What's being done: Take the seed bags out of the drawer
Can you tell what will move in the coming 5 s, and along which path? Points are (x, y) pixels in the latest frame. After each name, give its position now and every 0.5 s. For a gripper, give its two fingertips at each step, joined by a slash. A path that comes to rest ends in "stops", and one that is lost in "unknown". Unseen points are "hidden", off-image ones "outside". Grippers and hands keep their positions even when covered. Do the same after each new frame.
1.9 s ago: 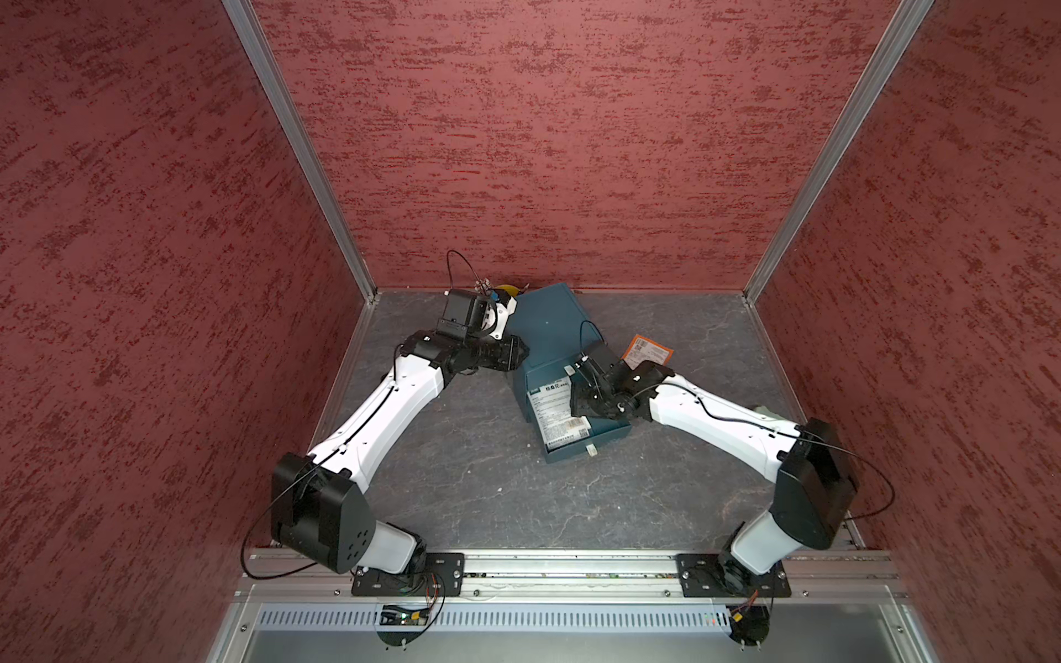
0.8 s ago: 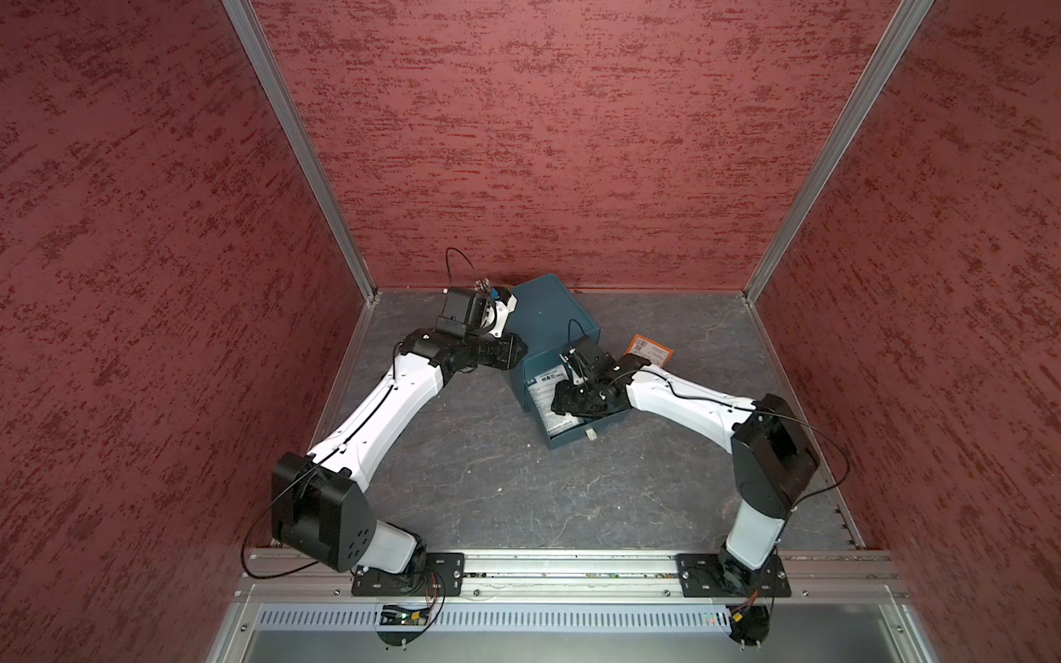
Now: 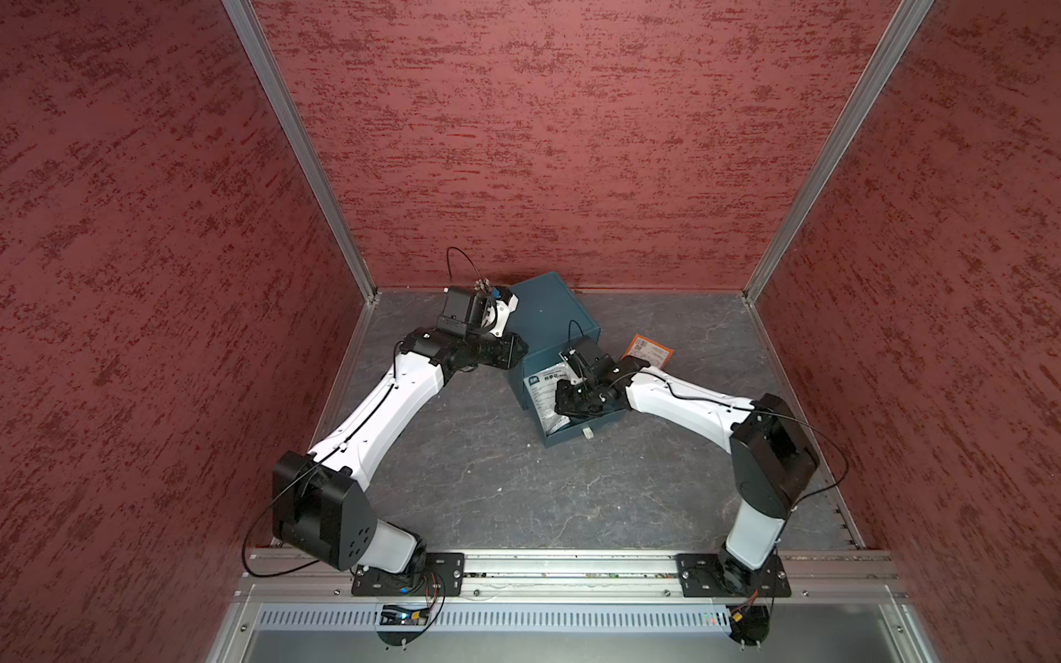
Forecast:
white seed bag: (554, 396) (559, 394) (572, 393) (604, 390) (666, 379) (688, 383) (693, 394) (686, 400) (679, 405) stops
robot's left gripper: (514, 348)/(527, 351) (516, 349)/(529, 352) (518, 350)/(530, 354) (518, 354)/(531, 358) (517, 380)/(529, 384) (513, 373)/(535, 382) (500, 356)/(533, 368) (496, 346)/(531, 351) (493, 347)/(525, 349) stops
robot's right gripper: (555, 410)/(559, 410) (557, 401)/(559, 402) (572, 397)/(574, 398) (609, 402)/(610, 403) (673, 387)/(674, 388) (689, 393)/(690, 394) (694, 401)/(697, 403) (683, 404)/(705, 417) (655, 397)/(688, 410) (624, 432)/(658, 439) (601, 412)/(633, 418)

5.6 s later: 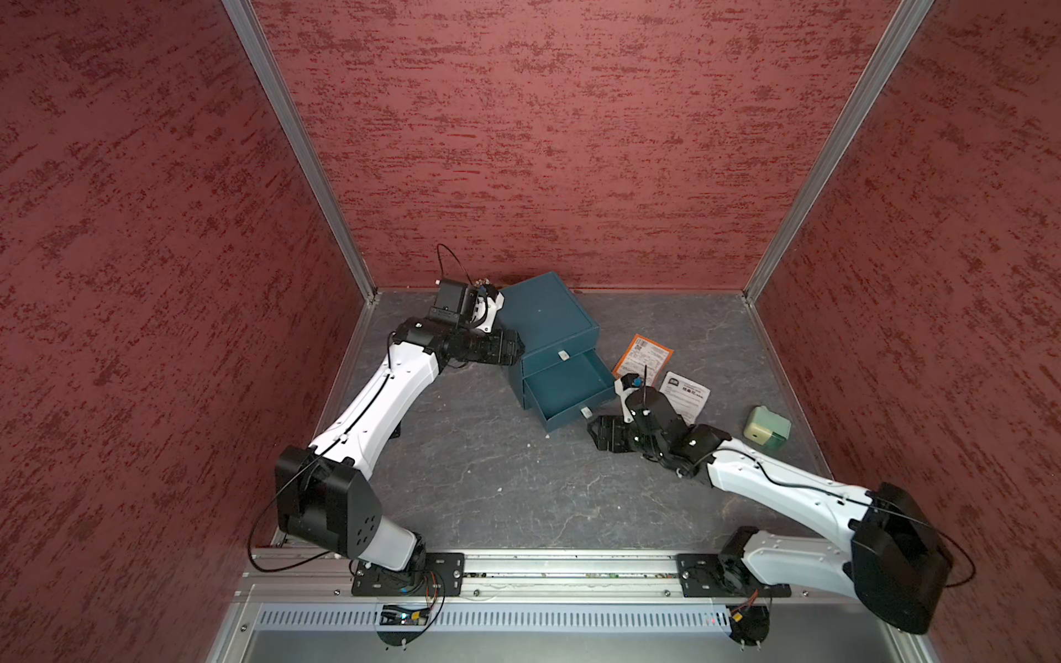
teal middle drawer: (567, 383) (561, 375) (555, 362) (550, 351) (549, 348) (549, 348) (547, 349) (539, 351) (530, 353) (536, 353) (540, 353)
robot's right gripper: (588, 428)/(617, 427) (573, 421)/(602, 411) (552, 390)/(581, 379) (546, 376)/(576, 368) (552, 371)/(583, 365) (595, 325)/(625, 329) (564, 314)/(588, 323) (548, 331)/(571, 340) (578, 343)/(609, 353) (551, 410)/(582, 418) (548, 411)/(563, 420)

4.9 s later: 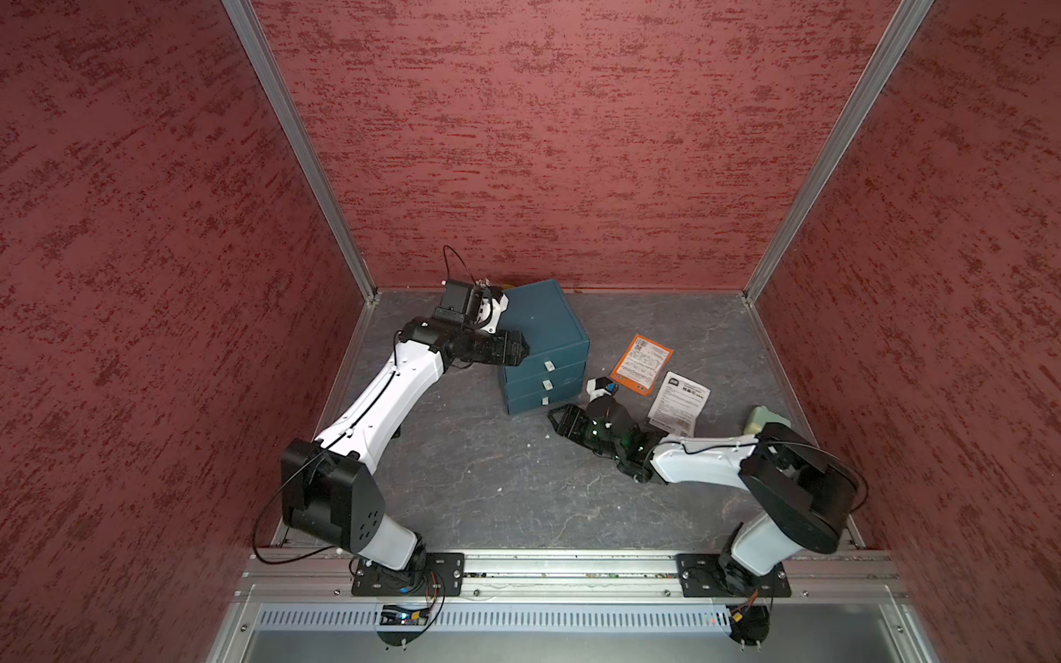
teal bottom drawer: (539, 371) (539, 371) (539, 371) (539, 371) (540, 376) (548, 400) (553, 416) stops
robot's right gripper: (549, 413)/(568, 423) (547, 405)/(556, 413) (543, 397)/(550, 405) (545, 399)/(547, 402) (547, 405)/(548, 406) (557, 435)/(558, 436) (567, 448)/(567, 449) (566, 456)/(568, 458) (559, 440)/(578, 455) (559, 395)/(594, 406) (549, 416)/(584, 416)

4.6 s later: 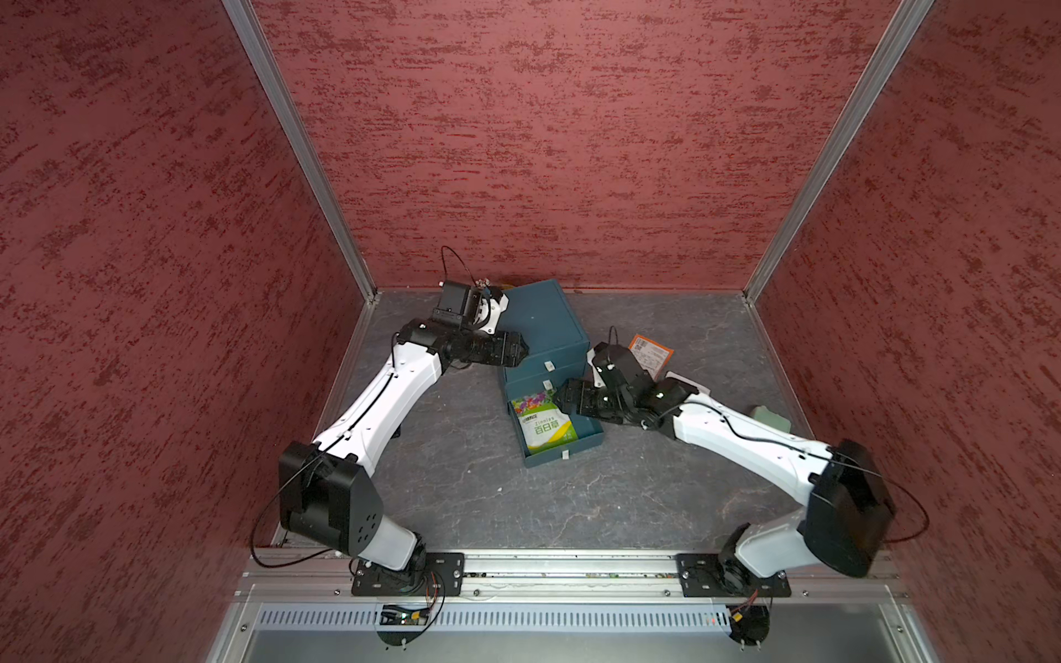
robot's right gripper: (553, 400)/(588, 407) (548, 416)/(582, 415) (552, 419)/(582, 417) (558, 420)/(583, 418) (559, 424)/(585, 422) (553, 424)/(578, 423) (548, 425)/(561, 425) (549, 423)/(550, 423) (549, 408)/(550, 408) (554, 401)/(570, 401) (552, 390)/(569, 391)

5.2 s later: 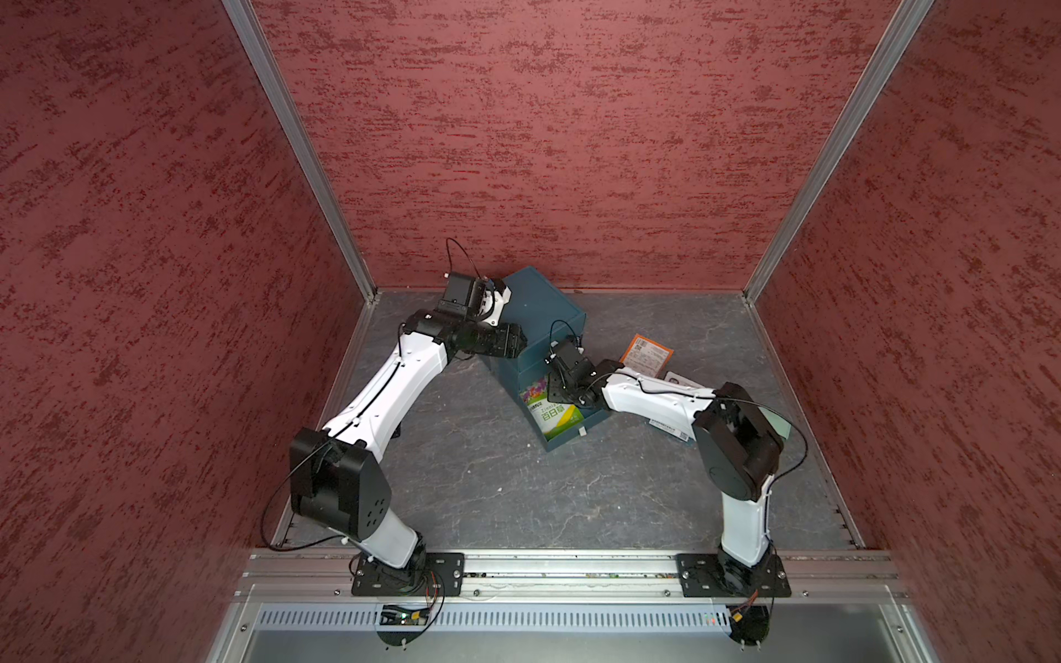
green flower seed bag: (552, 408) (556, 413) (560, 419) (560, 419) (558, 419) (557, 418) (557, 418) (563, 411) (575, 401) (607, 406) (659, 442)
robot's right gripper: (553, 389)/(569, 390) (563, 414)/(581, 414) (560, 395)/(586, 395) (555, 402)/(582, 402) (550, 409)/(575, 408) (552, 411)/(568, 409) (555, 410)/(559, 410) (560, 399)/(562, 399) (578, 392)/(580, 392) (610, 398)/(612, 398) (670, 436)/(672, 436)

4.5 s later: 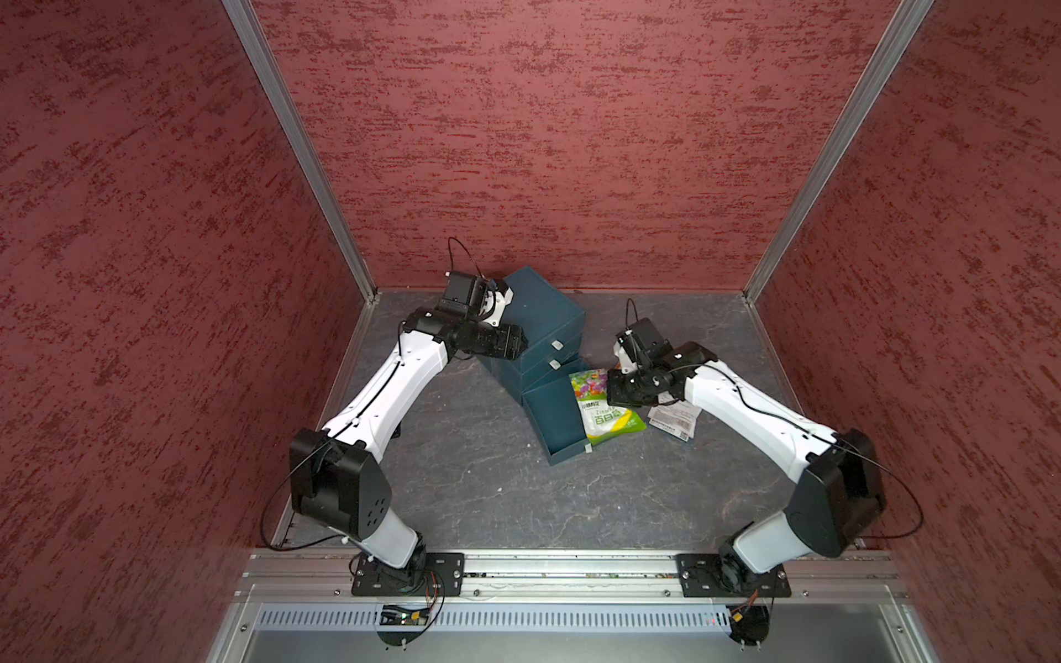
green flower seed bag: (607, 406) (659, 442) (675, 473) (666, 481) (655, 484) stops
teal bottom drawer: (570, 416) (572, 415) (573, 416) (574, 416) (574, 416) (571, 412) (562, 394) (561, 394) (553, 381) (545, 366) (542, 362)
robot's right gripper: (610, 397)/(612, 398) (670, 436)/(672, 436) (681, 467)/(689, 469) (667, 452)/(693, 460) (625, 455)/(648, 457) (607, 436)/(630, 437) (591, 411)/(615, 413) (590, 429)/(620, 425) (567, 413)/(596, 403) (550, 386)/(579, 379) (545, 387)/(575, 381)

